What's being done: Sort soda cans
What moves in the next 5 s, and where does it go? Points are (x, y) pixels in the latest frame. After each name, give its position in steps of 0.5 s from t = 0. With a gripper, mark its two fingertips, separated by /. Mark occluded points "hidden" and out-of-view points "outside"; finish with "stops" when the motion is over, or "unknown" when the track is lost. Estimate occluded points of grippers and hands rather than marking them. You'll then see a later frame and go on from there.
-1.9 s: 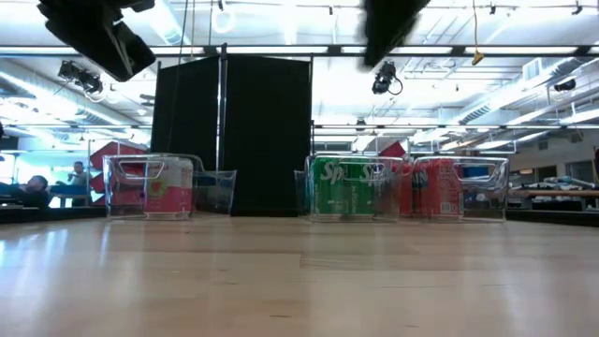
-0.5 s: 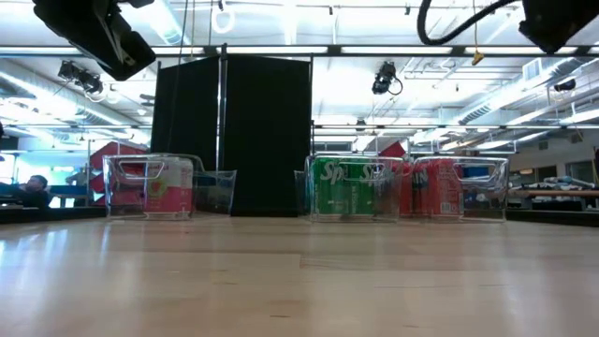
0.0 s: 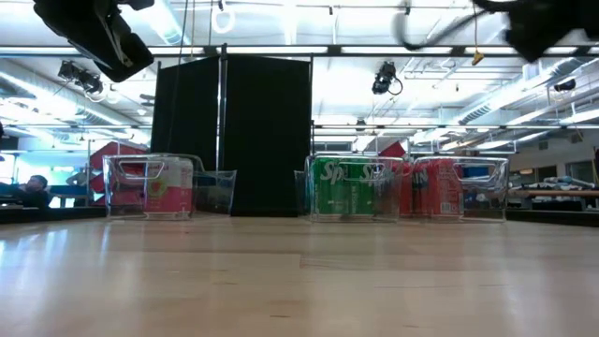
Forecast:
pink and white soda can: hidden (402, 164) (293, 171) (274, 176) (261, 177) (249, 178) stops
robot's left gripper: (116, 63)/(115, 62) (112, 75)/(112, 74) (94, 68)/(93, 68) (84, 68)/(84, 68) (81, 65)/(81, 65) (86, 66)/(86, 66) (121, 37)/(121, 37) (191, 54)/(191, 54) (222, 72)/(219, 64) (238, 104)/(223, 95) (254, 102)/(250, 90)
robot's right gripper: outside (410, 127)/(426, 138) (295, 147)/(309, 150) (276, 150)/(293, 154) (253, 144)/(273, 151) (286, 112)/(291, 110) (299, 126)/(299, 126) (332, 128)/(332, 128) stops

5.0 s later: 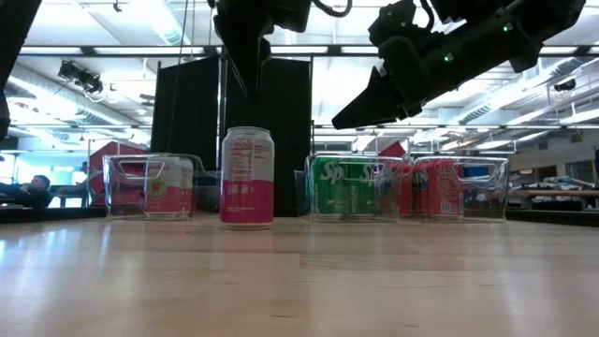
robot's left gripper: (254, 102)/(250, 90) (254, 107)/(245, 93) (262, 114)/(254, 97) (254, 135)/(242, 121) (257, 137)/(245, 122) (257, 150)/(244, 136) (253, 163)/(240, 148) (252, 154)/(242, 136) (253, 134)/(241, 108) (255, 136)/(245, 114) (245, 112)/(235, 93)

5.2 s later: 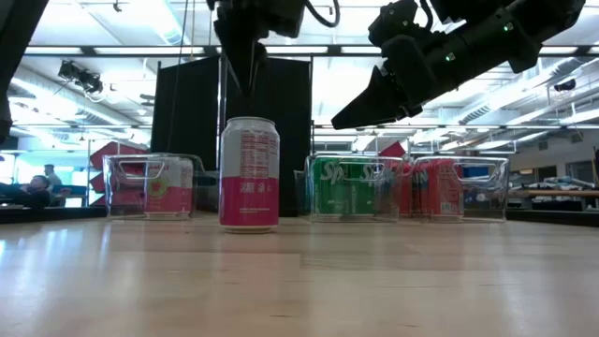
pink and white soda can: (249, 175) (249, 175) (249, 175) (251, 175) (252, 175) (254, 175) (251, 175) (242, 152) (229, 125) (218, 139) (212, 161)
robot's left gripper: (247, 98)/(243, 89) (245, 92)/(245, 90) (255, 112)/(255, 91) (258, 127)/(250, 104) (257, 131)/(248, 110) (253, 131)/(243, 114) (255, 158)/(246, 142) (237, 145)/(219, 138) (234, 103)/(222, 97) (217, 125)/(213, 123) (212, 154)/(203, 156)

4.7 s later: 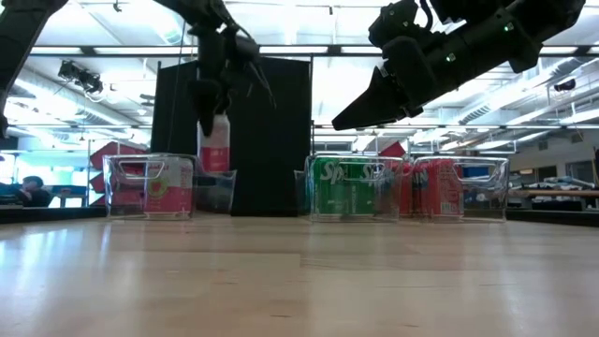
pink and white soda can: (213, 144) (211, 172) (212, 181) (214, 187) stops
robot's left gripper: (214, 135)/(208, 135) (209, 161)/(200, 164) (209, 177)/(199, 178) (215, 175)/(207, 179) (210, 170)/(200, 178) (195, 156)/(181, 167) (206, 139)/(201, 147) (217, 131)/(206, 131) (261, 117)/(252, 108) (262, 144)/(257, 142) (253, 106)/(252, 105)
robot's right gripper: (332, 127)/(334, 128) (332, 127)/(334, 128) (332, 128)/(334, 128) (332, 128)/(334, 129) (332, 128)/(334, 129) (332, 128)/(334, 129) (332, 128)/(334, 129) (337, 138)/(339, 139) (354, 145)/(352, 148) (434, 99)/(430, 102) outside

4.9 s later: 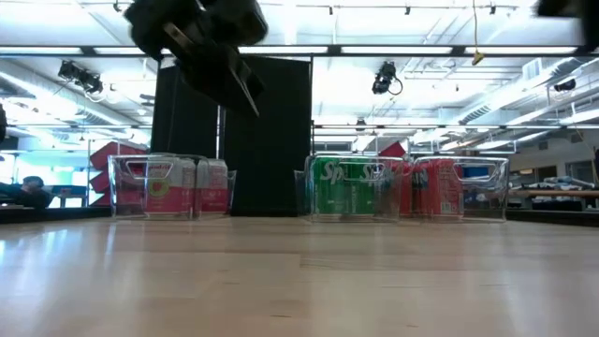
pink and white soda can: hidden hidden hidden hidden (405, 102) (303, 126) (290, 175) (272, 174) (265, 176) stops
robot's left gripper: (254, 118)/(253, 118) (239, 95)/(238, 94) (225, 85)/(223, 84) (211, 97)/(211, 97) (185, 84)/(185, 84) (152, 66)/(152, 66) (146, 83)/(145, 83) (146, 83)/(146, 83) (151, 72)/(151, 72) (160, 54)/(160, 54) (163, 35)/(162, 34)
robot's right gripper: outside/(597, 48) outside outside outside (419, 69)/(412, 88) (311, 97)/(309, 105) (298, 151)/(297, 150) (278, 153)/(281, 153) (273, 151)/(275, 151) (294, 112)/(292, 114) (310, 90)/(311, 90)

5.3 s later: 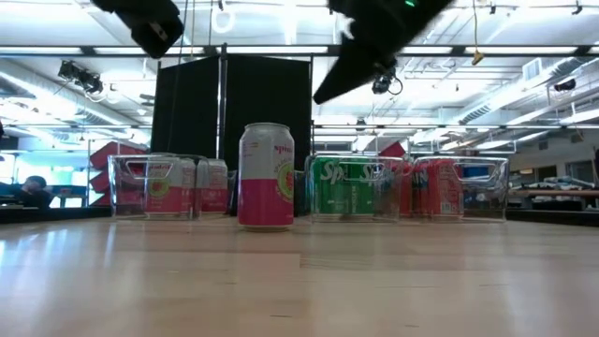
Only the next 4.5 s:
pink and white soda can: (266, 177) (266, 177) (266, 177) (266, 177) (265, 177) (255, 159) (242, 137) (237, 113) (213, 123) (201, 159)
robot's left gripper: (173, 12)/(173, 11) (211, 50)/(211, 49) (261, 69)/(256, 43) (259, 117)/(246, 94) (274, 134)/(265, 109) (273, 157)/(264, 141) (252, 135)/(237, 123) (247, 97)/(242, 88) (214, 105)/(210, 100) (204, 148)/(201, 147)
robot's right gripper: (315, 102)/(315, 102) (358, 126)/(358, 126) (370, 121)/(370, 121) (369, 120)/(371, 122) (370, 121)/(371, 122) (370, 121)/(371, 122) (370, 121)/(371, 122) (370, 122)/(371, 123) (375, 121)/(375, 123) (375, 120)/(375, 123)

